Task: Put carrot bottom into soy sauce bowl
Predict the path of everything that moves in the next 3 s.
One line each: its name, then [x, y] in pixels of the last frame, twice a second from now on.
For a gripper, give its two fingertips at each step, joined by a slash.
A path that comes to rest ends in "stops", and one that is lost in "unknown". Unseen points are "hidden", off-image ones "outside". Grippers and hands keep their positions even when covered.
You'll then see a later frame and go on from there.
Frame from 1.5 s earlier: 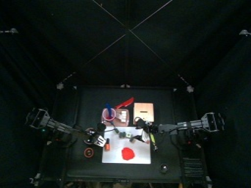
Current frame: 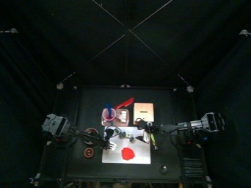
orange carrot piece: [107, 147] hidden hidden hidden hidden [88, 139] [88, 139]
left gripper: [107, 150]/[109, 145] [101, 148]/[103, 143] [96, 145]/[98, 141] [91, 143]/[94, 139] [90, 143]/[93, 138] [87, 140]/[90, 135] [85, 136]/[87, 131]

